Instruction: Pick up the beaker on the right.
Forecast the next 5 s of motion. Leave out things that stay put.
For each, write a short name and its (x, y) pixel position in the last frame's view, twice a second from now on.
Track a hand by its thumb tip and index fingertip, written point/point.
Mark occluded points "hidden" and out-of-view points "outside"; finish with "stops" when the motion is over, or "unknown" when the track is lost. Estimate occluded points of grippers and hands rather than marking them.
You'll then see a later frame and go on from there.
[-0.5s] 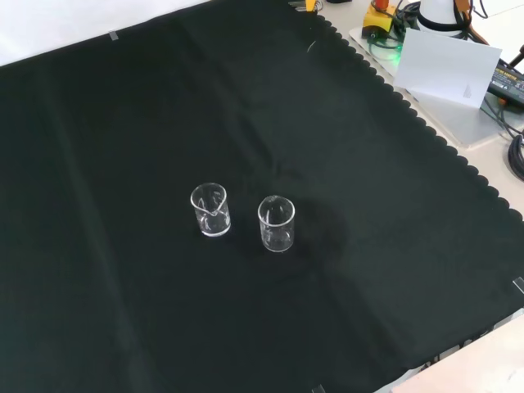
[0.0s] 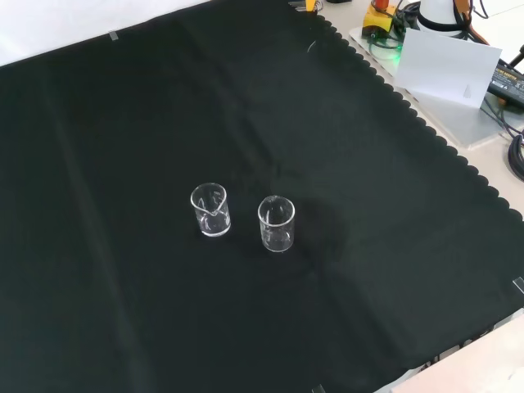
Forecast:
white five-fingered robot hand: outside outside outside outside outside (210, 64)/(156, 57) (213, 85)/(159, 82) (218, 120)/(163, 123) (223, 150)/(167, 159) (226, 162)/(170, 173) (229, 173)/(173, 186)

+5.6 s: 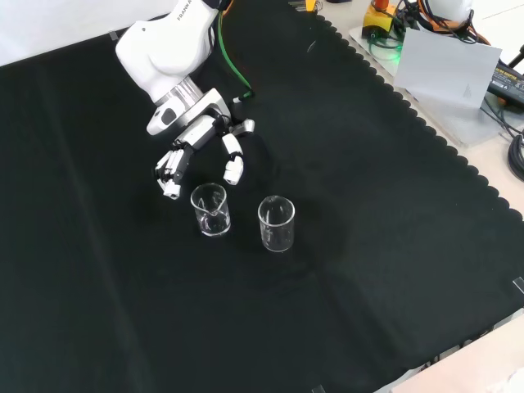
white five-fingered robot hand: (230, 182)/(174, 196) (229, 189)/(175, 203) (229, 194)/(176, 206) (230, 198)/(178, 213) (231, 201)/(181, 216) (232, 203)/(182, 219) (233, 207)/(183, 224) (233, 210)/(185, 227) (233, 214)/(190, 231) (237, 216)/(199, 230) (243, 214)/(206, 224)

